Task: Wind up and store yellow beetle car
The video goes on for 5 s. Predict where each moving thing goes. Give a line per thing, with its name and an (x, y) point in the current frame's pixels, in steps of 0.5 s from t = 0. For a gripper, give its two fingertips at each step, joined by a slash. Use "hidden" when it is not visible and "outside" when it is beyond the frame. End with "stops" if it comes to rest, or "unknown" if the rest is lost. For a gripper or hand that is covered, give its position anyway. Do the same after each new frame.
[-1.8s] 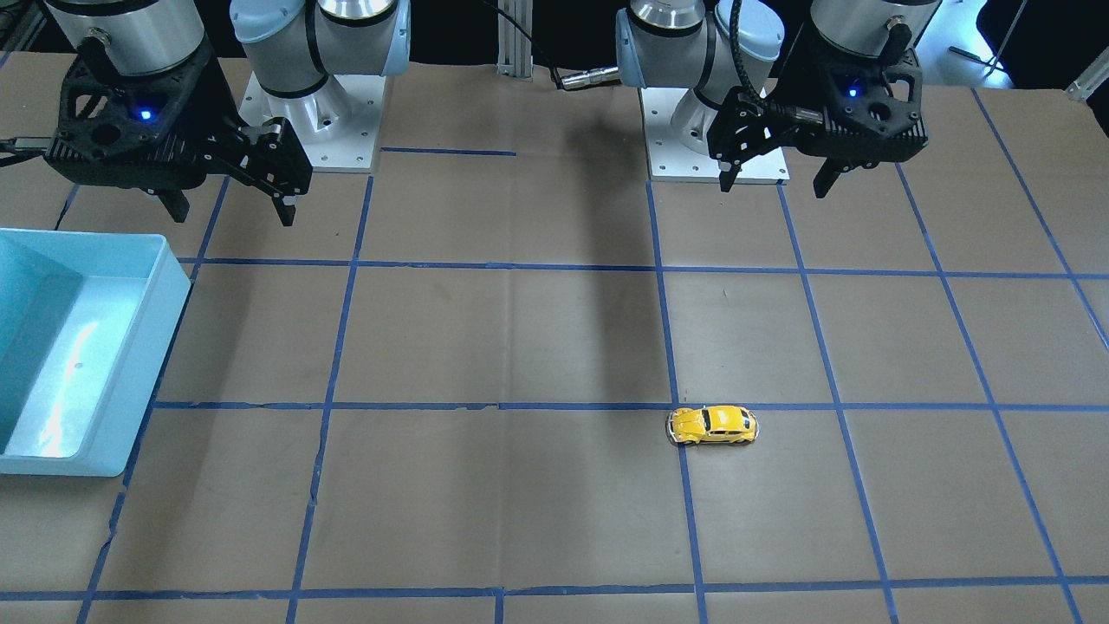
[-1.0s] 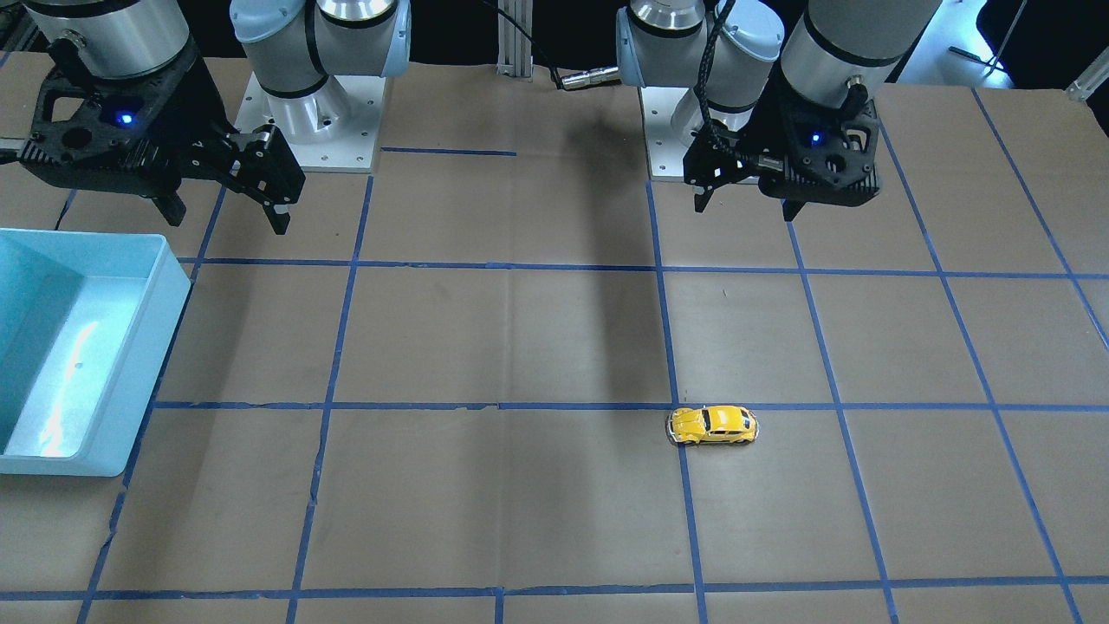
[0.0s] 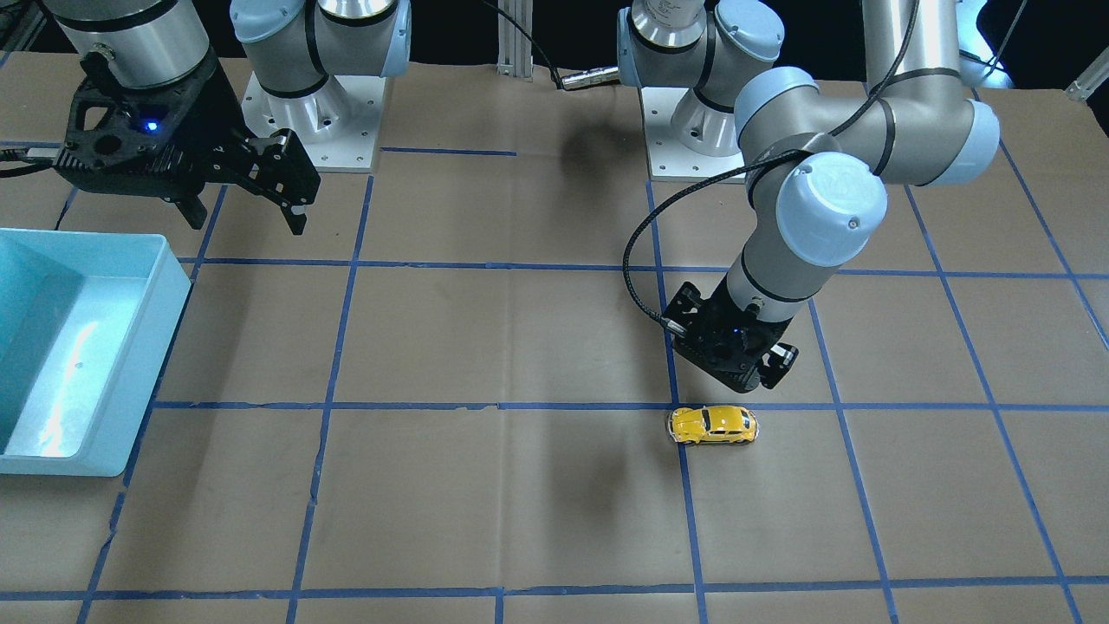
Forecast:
robot's left gripper: (734, 378)/(677, 341) (729, 406)/(692, 356) (734, 442)/(714, 389) (733, 450)/(720, 400) (726, 447)/(714, 404) (722, 446)/(711, 404) (716, 441)/(708, 412) (716, 440)/(710, 416) (702, 431)/(696, 407) (709, 432)/(702, 407) (717, 430)/(710, 406)

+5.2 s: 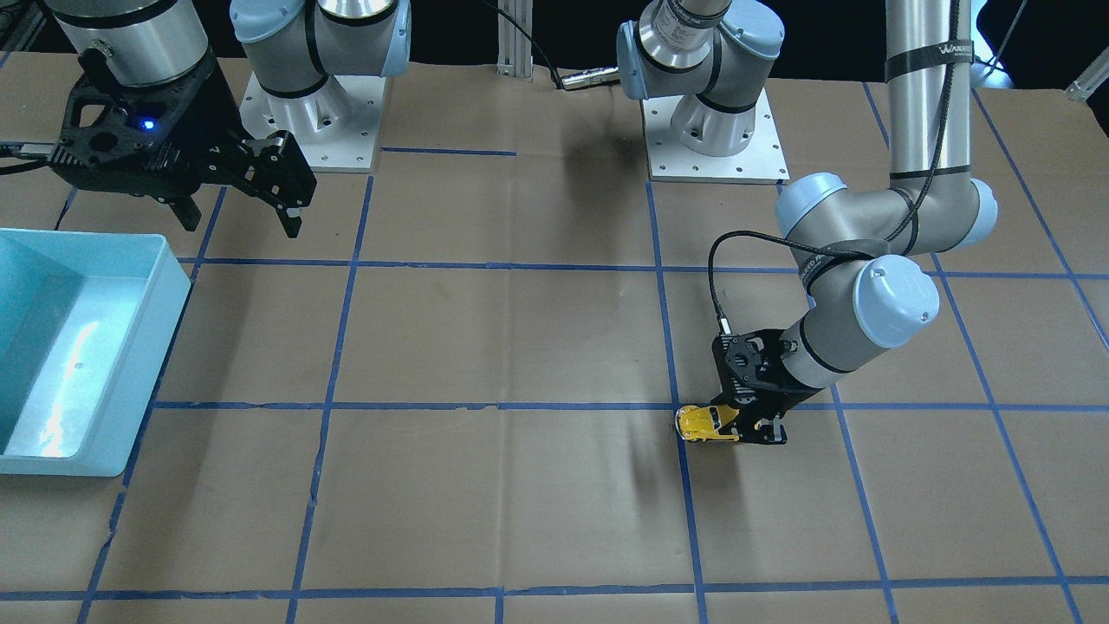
yellow beetle toy car: (719, 423) (736, 423) (753, 423) (768, 421) (783, 419) (789, 417) (787, 414) (785, 412) (716, 412) (559, 415) (401, 418)
robot's left gripper: (721, 430)/(715, 405) (737, 431)/(731, 407) (755, 430)/(749, 406) (768, 429)/(761, 405) (784, 427)/(777, 403) (801, 423)/(794, 399) (816, 420)/(809, 396) (823, 420)/(815, 392) (834, 429)/(819, 382) (847, 411)/(820, 363) (824, 379)/(781, 332)

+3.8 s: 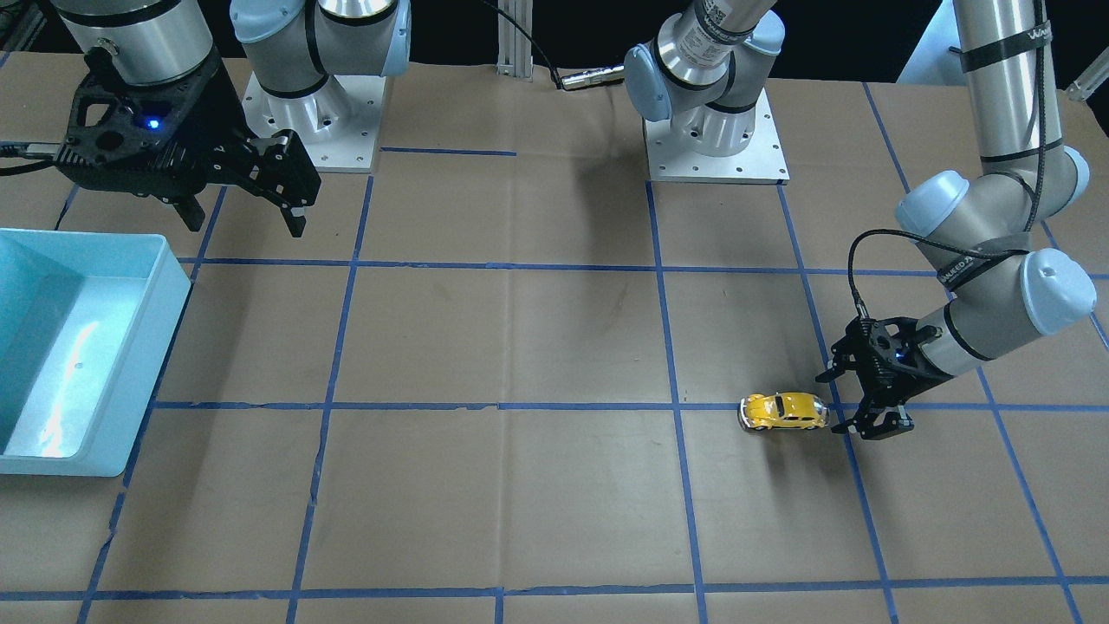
yellow beetle toy car: (783, 411) (626, 414) (468, 417) (315, 419) (191, 419) stops
robot's left gripper: (830, 427)/(817, 385) (840, 420)/(820, 372) (843, 395)/(807, 348) (806, 335)/(753, 290) (807, 256)/(735, 230) (818, 243)/(745, 235) (831, 245)/(757, 240) (835, 235)/(756, 230) (838, 229)/(749, 223) (834, 230)/(746, 221) (836, 220)/(750, 216)
robot's right gripper: (297, 229)/(204, 224) (298, 230)/(206, 225) (297, 230)/(204, 226) (298, 230)/(205, 225) (298, 230)/(206, 226) (295, 231)/(202, 227) (225, 237)/(125, 247) (167, 293)/(74, 328) (155, 364)/(74, 409) (174, 374)/(104, 422) (169, 375)/(117, 438)

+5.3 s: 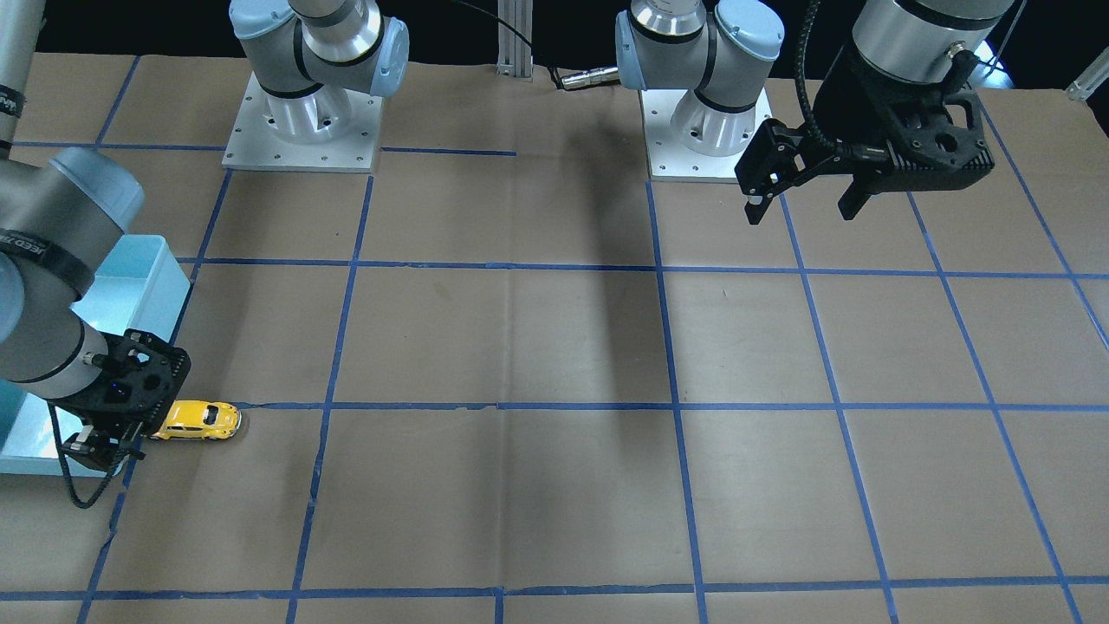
yellow beetle toy car: (191, 419) (190, 421) (189, 423) (174, 424) (100, 420) (61, 396) (55, 352) (64, 344) (76, 343) stops
robot's right gripper: (172, 386)/(137, 451) (198, 388)/(176, 449) (206, 396)/(191, 444) (202, 410)/(189, 443) (135, 412)/(107, 448) (42, 375)/(0, 393) (67, 353)/(33, 352) (81, 351)/(52, 345) (90, 351)/(34, 340) (62, 312)/outside (120, 267)/(32, 260)

